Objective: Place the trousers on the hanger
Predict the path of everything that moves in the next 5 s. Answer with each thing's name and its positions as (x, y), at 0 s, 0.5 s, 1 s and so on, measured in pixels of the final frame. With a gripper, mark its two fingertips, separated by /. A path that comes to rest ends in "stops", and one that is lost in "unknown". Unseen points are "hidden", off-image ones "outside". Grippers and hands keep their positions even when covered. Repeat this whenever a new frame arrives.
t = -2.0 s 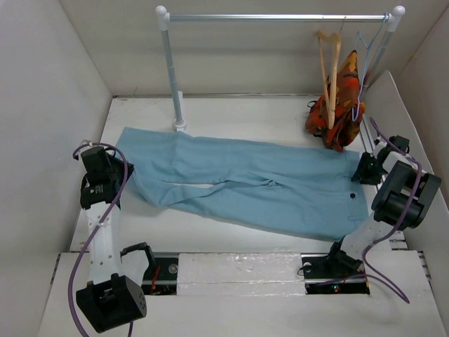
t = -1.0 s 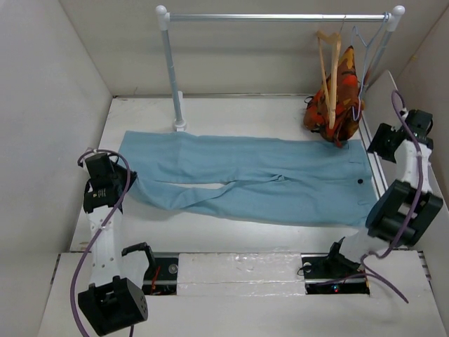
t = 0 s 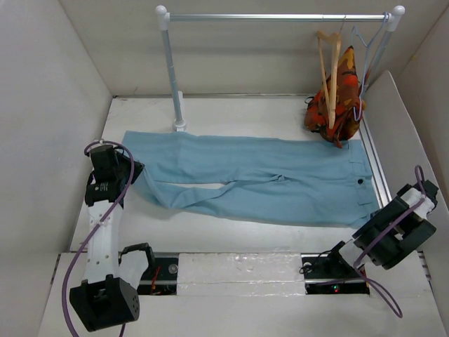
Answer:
light blue trousers: (250, 177) (250, 178) (250, 178) (249, 176) (242, 167) (240, 153) stops
robot's left gripper: (141, 166)/(142, 164) (133, 169)/(134, 167) (133, 172)/(134, 170) (130, 173)/(131, 172) (119, 161)/(120, 159) (110, 129)/(112, 127) (108, 123)/(123, 109) (113, 164)/(118, 151) (129, 164)/(132, 153) (130, 159)/(130, 158) (109, 125)/(110, 123)
robot's right gripper: (373, 227)/(380, 236) (376, 227)/(383, 236) (379, 219)/(386, 228) (383, 221)/(383, 221) (391, 188)/(391, 188) (382, 139)/(382, 139) (368, 135)/(382, 142) (359, 147)/(359, 147) (339, 156)/(341, 157) (327, 159)/(329, 160) (317, 167)/(320, 167)

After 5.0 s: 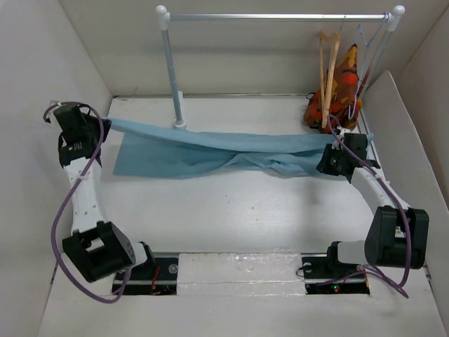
light blue trousers: (237, 152) (220, 149) (221, 155) (231, 158) (236, 160) (236, 160) (236, 160) (244, 177) (249, 180) (249, 181) (237, 186)
robot's left gripper: (108, 123)/(108, 121) (103, 92)/(104, 89) (101, 98)/(102, 96) (96, 126)/(97, 124) (111, 152)/(116, 140) (157, 146)/(170, 134) (152, 170)/(162, 157) (125, 201)/(134, 187) (151, 171)/(163, 159) (151, 185)/(158, 172) (139, 199)/(144, 184)
robot's right gripper: (317, 167)/(320, 168) (323, 162)/(325, 163) (319, 154)/(333, 159) (329, 144)/(344, 149) (342, 148)/(356, 155) (349, 177)/(361, 189) (351, 178)/(351, 178) (368, 194)/(371, 197) (363, 198)/(376, 212) (363, 202)/(374, 218) (373, 207)/(373, 207)

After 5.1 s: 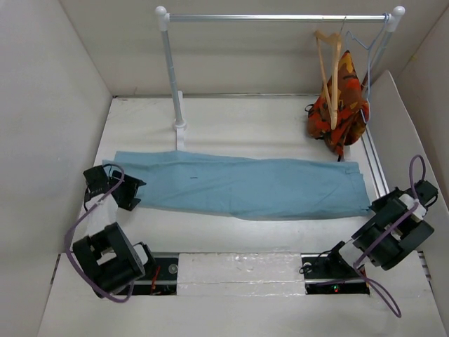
light blue trousers: (235, 187) (227, 187) (215, 184) (212, 181) (253, 181) (247, 186) (228, 197) (223, 198) (218, 197) (212, 197) (211, 198)
robot's left gripper: (139, 198)/(144, 184) (169, 180)/(177, 173) (221, 200)/(224, 199) (239, 206)/(241, 206) (305, 206)/(307, 206) (192, 155)/(194, 154) (122, 131)/(127, 126) (167, 180)/(179, 172) (186, 195)/(197, 189) (160, 171)/(169, 162) (256, 164)/(272, 163)
robot's right gripper: (373, 207)/(373, 207) (357, 187)/(357, 187) (297, 174)/(297, 174) (276, 124)/(276, 124) (323, 84)/(323, 84) (268, 101)/(268, 101) (150, 175)/(161, 166) (237, 166)/(237, 166) (287, 205)/(287, 205) (283, 211)/(286, 210) (282, 202)/(285, 201)

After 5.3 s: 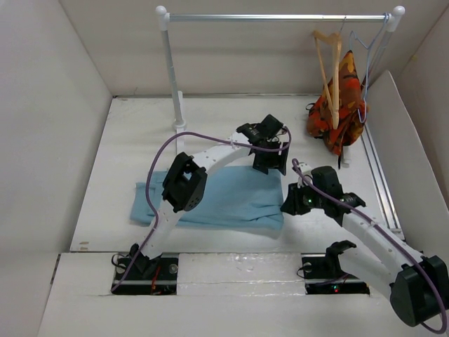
light blue trousers: (210, 198) (210, 198) (210, 198) (212, 199) (215, 200) (215, 201) (215, 201) (210, 198) (203, 193) (195, 190) (194, 190)
robot's left gripper: (269, 173)/(285, 174) (266, 178)/(275, 179) (270, 179)/(273, 179) (271, 178)/(272, 178) (271, 179)/(273, 179) (268, 177)/(276, 177) (251, 168)/(262, 167) (205, 195)/(212, 190) (174, 173)/(181, 167) (207, 145)/(209, 144) (214, 170)/(221, 169)
robot's right gripper: (280, 208)/(284, 207) (280, 208)/(283, 207) (281, 208)/(281, 208) (286, 208)/(286, 208) (291, 224)/(291, 224) (290, 232)/(292, 231) (293, 211)/(293, 211) (280, 222)/(280, 222) (249, 209)/(249, 209) (282, 99)/(282, 99) (337, 88)/(359, 84)

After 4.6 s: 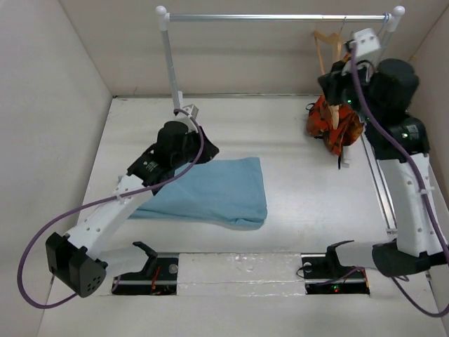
wooden hanger: (332, 72) (333, 72) (333, 70) (343, 71) (321, 99) (300, 126) (292, 136) (284, 173) (277, 198) (266, 194) (265, 194)
robot's left gripper: (215, 148)/(217, 148) (214, 172)/(220, 171) (216, 170)/(228, 169) (256, 121)/(274, 121) (285, 120)/(304, 119) (293, 131)/(311, 129) (297, 134)/(305, 133) (278, 174)/(281, 173) (273, 204)/(276, 203) (260, 201)/(263, 200) (259, 201)/(262, 200)
robot's right gripper: (315, 78)/(319, 77) (336, 94)/(355, 90) (340, 99)/(342, 99) (354, 92)/(358, 92) (336, 126)/(339, 126) (316, 149)/(318, 148) (308, 158)/(311, 156) (293, 181)/(310, 169) (283, 193)/(283, 193) (263, 192)/(271, 189) (257, 198)/(257, 198)

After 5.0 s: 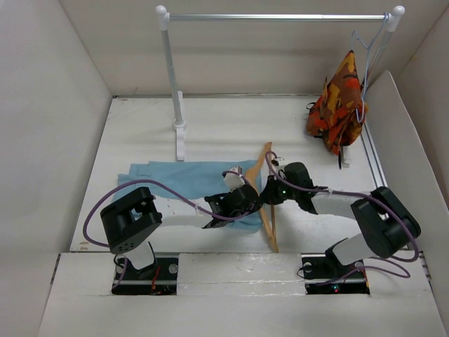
light blue trousers: (193, 192) (233, 186) (240, 187) (250, 183) (260, 178) (261, 177) (259, 170) (260, 144) (298, 104) (310, 101) (311, 109)
wooden hanger: (265, 194) (246, 191) (237, 192) (247, 170) (260, 146) (257, 148) (253, 150) (263, 115) (309, 64) (332, 64) (334, 76)
robot's left gripper: (259, 201)/(262, 200) (243, 197)/(245, 196) (232, 198)/(235, 197) (246, 162)/(250, 162) (256, 132)/(260, 132) (255, 145)/(259, 146) (250, 142)/(254, 142) (219, 75)/(247, 68) (210, 141)/(237, 138) (198, 172)/(223, 166) (200, 177)/(225, 171)
robot's right gripper: (258, 198)/(258, 198) (298, 178)/(298, 178) (307, 179)/(307, 179) (297, 172)/(308, 169) (251, 168)/(260, 156) (234, 179)/(243, 173) (232, 178)/(238, 177) (245, 136)/(249, 136) (296, 78)/(299, 80) (318, 80)/(319, 83) (321, 89)/(330, 93)

